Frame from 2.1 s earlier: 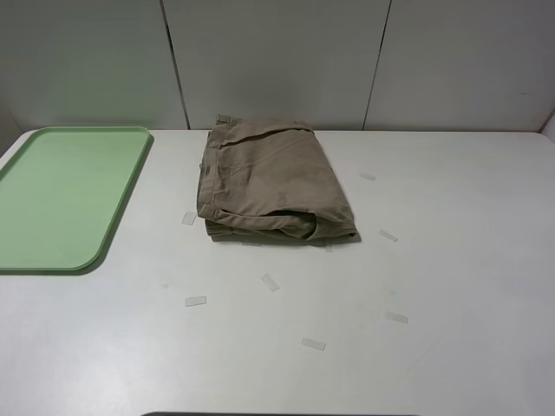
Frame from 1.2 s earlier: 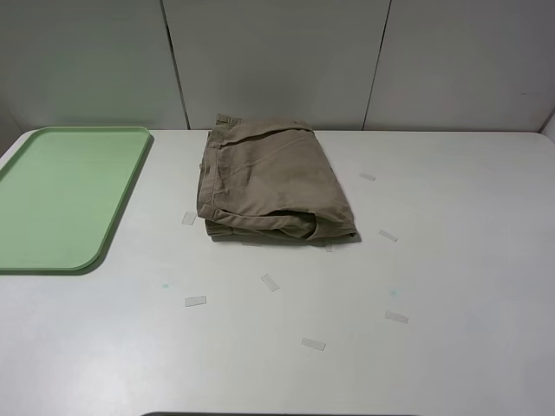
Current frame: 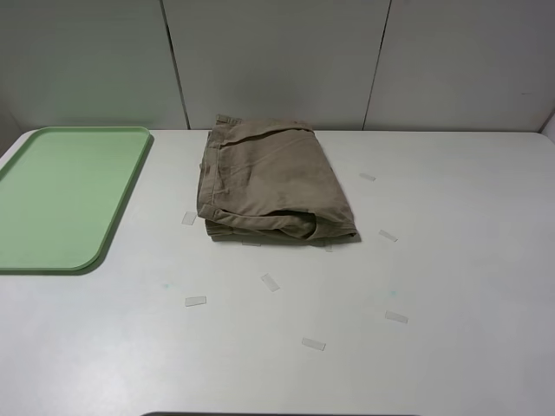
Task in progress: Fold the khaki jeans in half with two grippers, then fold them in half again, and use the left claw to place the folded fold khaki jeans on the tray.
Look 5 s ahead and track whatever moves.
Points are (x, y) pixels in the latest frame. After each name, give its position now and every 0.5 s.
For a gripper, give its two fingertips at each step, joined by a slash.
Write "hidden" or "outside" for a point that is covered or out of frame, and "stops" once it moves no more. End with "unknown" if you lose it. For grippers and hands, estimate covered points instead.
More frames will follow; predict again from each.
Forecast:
folded khaki jeans: (271, 182) (271, 182) (271, 182) (271, 182) (271, 182) (271, 182) (272, 182) (278, 182) (264, 184) (203, 191) (126, 188)
left gripper: outside (64, 205)/(18, 223) (152, 205)/(100, 223) (173, 187)/(125, 208) (191, 181)/(148, 201) (217, 176)/(179, 197) (242, 178)/(215, 197) (234, 192)/(227, 198) (218, 190)/(212, 195) (155, 186)/(150, 190) (76, 176)/(72, 180)

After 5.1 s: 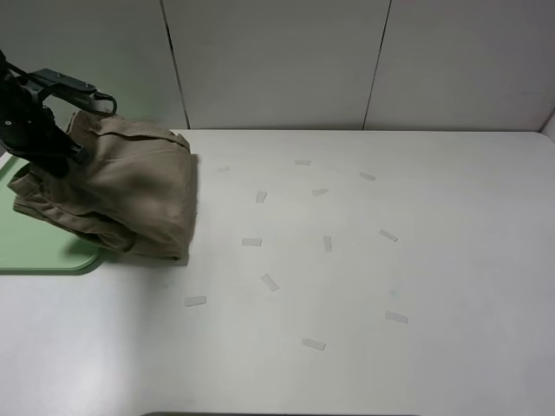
folded khaki jeans: (113, 187) (65, 183) (42, 177) (44, 190) stops
left gripper: (63, 174)/(59, 179) (7, 165)/(3, 170) outside outside outside outside outside outside outside outside outside

